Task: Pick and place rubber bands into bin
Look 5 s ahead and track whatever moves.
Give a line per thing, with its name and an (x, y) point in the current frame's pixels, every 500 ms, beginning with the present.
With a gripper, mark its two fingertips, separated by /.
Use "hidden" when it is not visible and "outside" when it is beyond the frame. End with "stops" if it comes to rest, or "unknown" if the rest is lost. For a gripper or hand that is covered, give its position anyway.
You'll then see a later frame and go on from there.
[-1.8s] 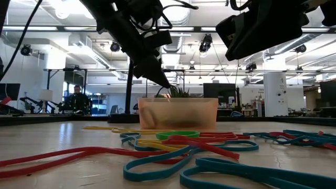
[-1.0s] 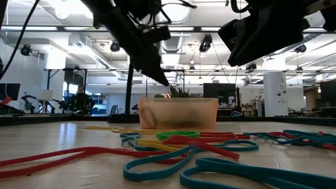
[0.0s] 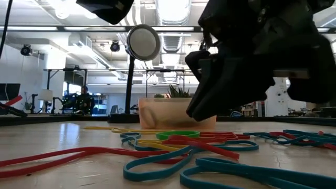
green rubber band: (177, 135) (177, 135) (182, 128) (184, 111) (181, 82) (178, 76) (177, 107) (177, 120) stops
teal rubber band: (138, 142) (138, 142) (138, 142) (138, 142) (138, 142) (138, 142) (138, 142) (138, 142) (138, 142) (139, 142) (137, 133)
robot's left gripper: (117, 1)/outside (119, 6)/outside (120, 6)/(112, 0) (117, 17)/(109, 12) (123, 35)/(117, 33) (122, 37)/(116, 34) (121, 39)/(115, 37) (131, 69)/(128, 69) (133, 128)/(128, 129) (135, 136)/(129, 137) (137, 143)/(136, 143)
robot's right gripper: (194, 117)/(190, 115) (194, 140)/(190, 137) (193, 139)/(193, 139) (188, 86)/(188, 86) (177, 40)/(177, 40) (176, 71)/(176, 71) (184, 84)/(185, 83) (190, 72)/(187, 74) (233, 50)/(223, 54) (239, 49)/(231, 52) (242, 53)/(234, 55)

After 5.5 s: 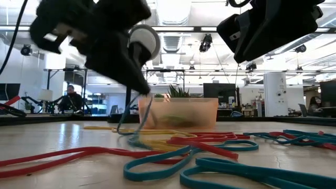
teal rubber band: (135, 123) (150, 110) (165, 97) (174, 95) (175, 110) (176, 117) stops
teal rubber band: (313, 135) (313, 135) (313, 135) (313, 135) (313, 135) (313, 135) (313, 135) (313, 135) (313, 135) (303, 111) (256, 69)
robot's left gripper: (148, 91)/(148, 91) (165, 43)/(165, 43) (170, 46)/(170, 46) (174, 73)/(174, 73) (170, 81)/(170, 82) (167, 68)/(168, 69) (147, 35)/(148, 36) (146, 35)/(147, 36) (146, 37)/(146, 38) (144, 39)/(144, 41) (143, 41)/(143, 43)
robot's right gripper: (245, 59)/(239, 61) (245, 59)/(239, 61) (245, 59)/(239, 61) (245, 59)/(239, 61) (245, 59)/(239, 61) (263, 95)/(258, 95) (285, 109)/(279, 109) (292, 124)/(285, 122) (294, 143)/(288, 141) (288, 117)/(288, 117) (228, 27)/(228, 27)

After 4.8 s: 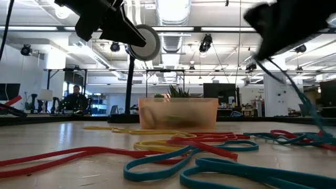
teal rubber band: (295, 93) (217, 52) (210, 79) (198, 90) (193, 101) (188, 111) (186, 115) stops
yellow rubber band: (127, 131) (127, 131) (127, 131) (127, 131) (127, 131) (127, 131) (127, 131) (127, 131) (127, 130) (120, 127) (120, 131)
robot's left gripper: (143, 40)/(143, 42) (143, 41)/(143, 43) (143, 40)/(143, 42) (143, 40)/(143, 42) (143, 40)/(143, 42) (143, 41)/(143, 43) (143, 41)/(143, 43) (128, 83)/(126, 85) (123, 111)/(121, 111) (128, 141)/(125, 141) (128, 132)/(127, 133)
robot's right gripper: (258, 60)/(258, 60) (214, 15)/(214, 15) (207, 47)/(207, 47) (196, 61)/(196, 61) (192, 72)/(192, 71) (188, 74)/(190, 72) (187, 79)/(189, 77) (205, 51)/(203, 51) (228, 24)/(225, 26) (230, 28)/(226, 30) (231, 33)/(227, 35)

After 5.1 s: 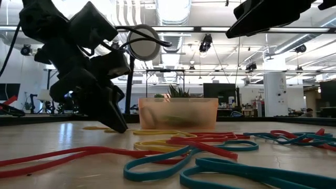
yellow rubber band: (120, 131) (119, 130) (119, 128) (117, 128) (115, 127) (114, 124) (123, 87) (143, 62) (161, 79) (170, 94) (172, 101)
yellow rubber band: (101, 128) (100, 128) (100, 128) (98, 128) (97, 128) (96, 128) (114, 116) (138, 93) (151, 101) (155, 111) (155, 112)
robot's left gripper: (124, 131)/(123, 131) (124, 128)/(123, 129) (120, 130)/(120, 131) (117, 129)/(117, 130) (108, 135)/(108, 136) (109, 128)/(109, 128) (130, 75)/(130, 75) (153, 34)/(153, 34) (163, 54)/(163, 54) (173, 66)/(173, 66) (178, 74)/(178, 74)

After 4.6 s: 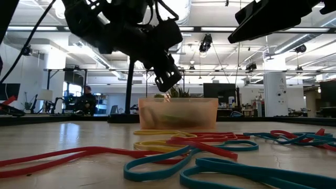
yellow rubber band: (172, 97) (172, 102) (171, 108) (171, 111) stops
red rubber band: (306, 139) (306, 139) (306, 139) (306, 139) (306, 139) (306, 139) (306, 139) (306, 139) (306, 139) (304, 139) (275, 118)
teal rubber band: (278, 138) (278, 138) (278, 138) (278, 138) (278, 138) (278, 138) (278, 138) (278, 138) (278, 138) (277, 138) (270, 136)
teal rubber band: (320, 140) (320, 140) (320, 140) (320, 140) (320, 140) (320, 140) (320, 140) (320, 140) (320, 140) (319, 140) (307, 140)
robot's left gripper: (174, 67)/(174, 67) (179, 74)/(179, 74) (178, 71)/(179, 74) (178, 65)/(180, 67) (158, 66)/(157, 64) (115, 73)/(109, 70) (112, 75)/(106, 72) (113, 75)/(107, 72) (114, 75)/(108, 72) stops
robot's right gripper: (233, 40)/(230, 42) (234, 41)/(231, 43) (234, 42)/(231, 43) (234, 42)/(231, 43) (236, 46)/(233, 48) (279, 80)/(272, 81) (289, 143)/(282, 141) (280, 116)/(273, 115) (278, 133)/(271, 132) (272, 140)/(266, 138) (260, 127)/(260, 127)

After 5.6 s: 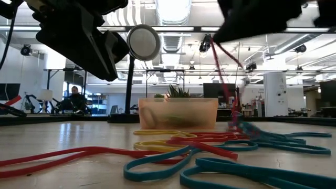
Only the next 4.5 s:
red rubber band: (229, 84) (216, 43) (203, 9) (191, 65) (187, 84) (184, 98) (183, 104) stops
teal rubber band: (261, 132) (240, 127) (223, 135) stops
robot's left gripper: (113, 79)/(107, 76) (113, 80)/(106, 77) (113, 80)/(107, 77) (113, 80)/(107, 77) (113, 80)/(106, 77) (113, 80)/(107, 77) (137, 84)/(134, 85) (155, 126)/(154, 129) (148, 135)/(149, 135) (130, 144)/(130, 144)
robot's right gripper: (215, 41)/(215, 41) outside outside (184, 37)/(184, 37) (183, 66)/(183, 66) (181, 88)/(181, 87) (181, 75)/(181, 72) (208, 22)/(204, 22) (220, 19)/(217, 19) (220, 20)/(217, 19)

